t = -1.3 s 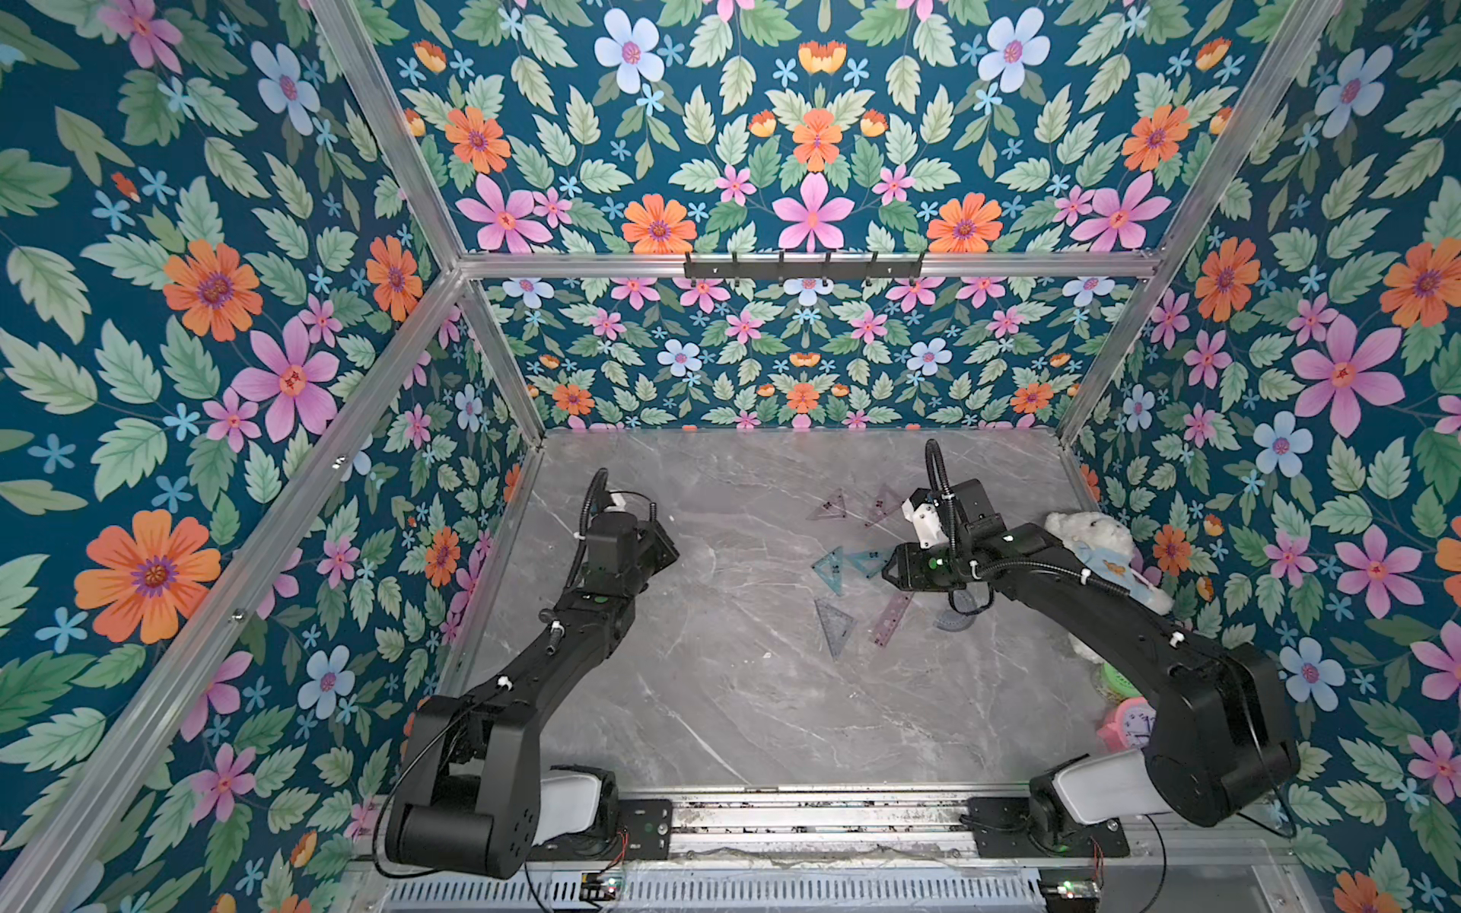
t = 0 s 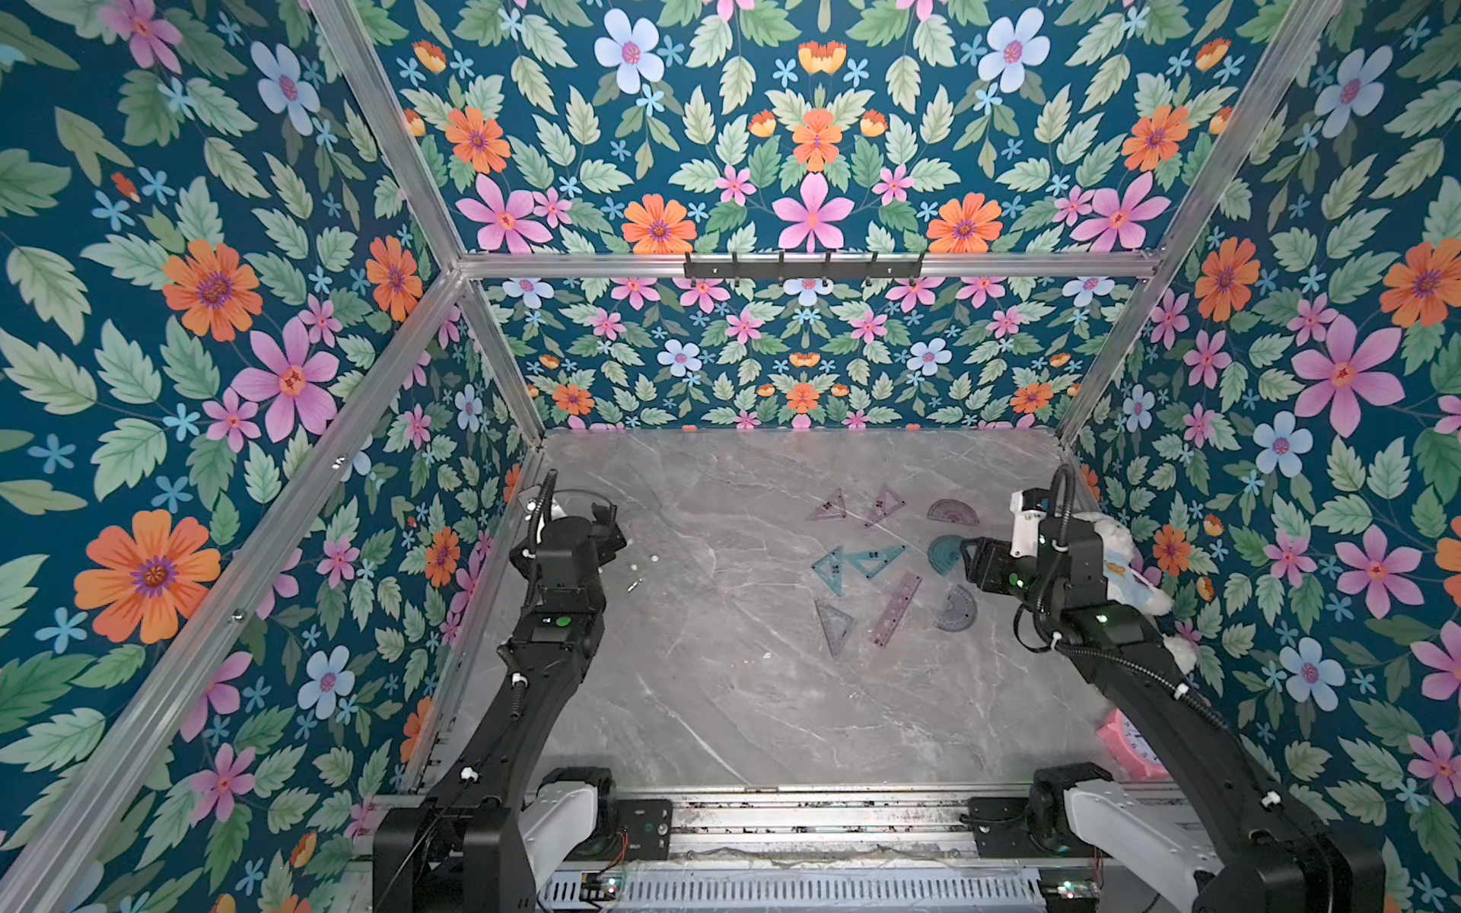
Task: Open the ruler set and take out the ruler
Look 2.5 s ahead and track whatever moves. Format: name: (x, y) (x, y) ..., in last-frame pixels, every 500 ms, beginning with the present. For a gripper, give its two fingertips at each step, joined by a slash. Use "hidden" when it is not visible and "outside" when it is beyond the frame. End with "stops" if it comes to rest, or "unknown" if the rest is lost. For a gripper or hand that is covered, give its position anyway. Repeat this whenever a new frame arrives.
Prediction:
robot's left gripper: (534, 536)/(593, 509) (548, 577)/(605, 560) (575, 561)/(630, 553) stops
robot's right gripper: (961, 545)/(996, 551) (994, 583)/(1031, 589) (985, 557)/(1025, 563) (975, 557)/(1028, 564) (973, 557)/(1026, 564) (988, 518)/(1044, 525)

